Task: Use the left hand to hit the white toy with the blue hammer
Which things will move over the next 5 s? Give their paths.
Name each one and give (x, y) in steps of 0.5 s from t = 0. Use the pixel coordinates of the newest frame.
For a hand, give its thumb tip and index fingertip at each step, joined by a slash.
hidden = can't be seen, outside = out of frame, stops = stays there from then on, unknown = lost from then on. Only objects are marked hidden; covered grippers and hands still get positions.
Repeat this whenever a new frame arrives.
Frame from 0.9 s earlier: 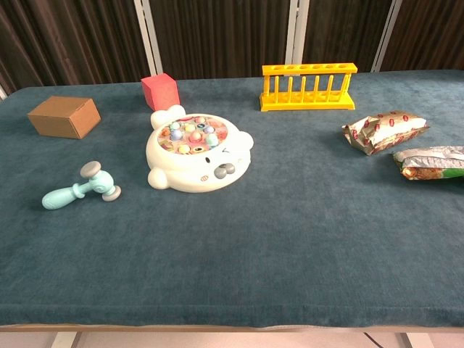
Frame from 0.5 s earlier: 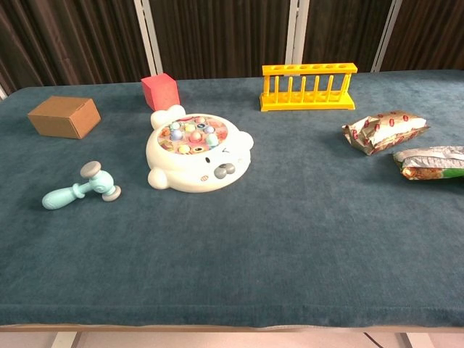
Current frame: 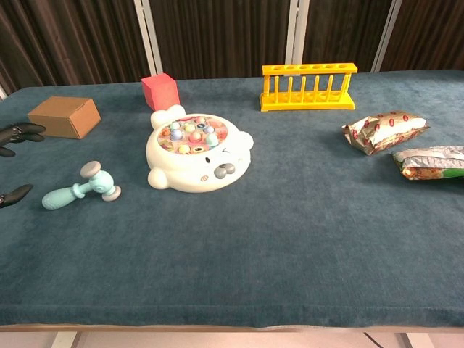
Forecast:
light blue toy hammer: (83, 188) (83, 188) (83, 188) (83, 188) (83, 188) (85, 187) (86, 186) (84, 185) (79, 152) (93, 120) (115, 99)
left five-fingered robot hand: (32, 186)/(45, 129) (72, 195)/(83, 156) (82, 195)/(90, 164) (88, 193)/(93, 167) (92, 191)/(94, 167) (92, 191)/(94, 167) (95, 189)/(95, 167) (92, 189)/(91, 166) (84, 155)/(78, 132) (99, 123)/(92, 98) (121, 103)/(116, 79)

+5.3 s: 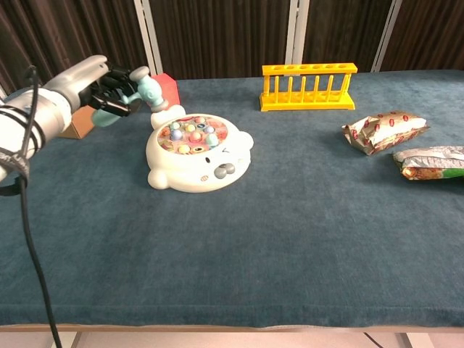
light blue toy hammer: (133, 97) (152, 114) (153, 119) (156, 120) (167, 118) (169, 118) (137, 126) (104, 150) (98, 172) (100, 182) (99, 184)
left five-fingered robot hand: (139, 102)/(138, 80) (159, 116)/(159, 97) (161, 121)/(161, 103) (164, 122)/(164, 103) (176, 120)/(175, 100) (178, 121)/(177, 102) (146, 129)/(146, 107) (112, 154)/(113, 131) (106, 176)/(107, 153) (108, 185)/(112, 160) (104, 186)/(115, 159)

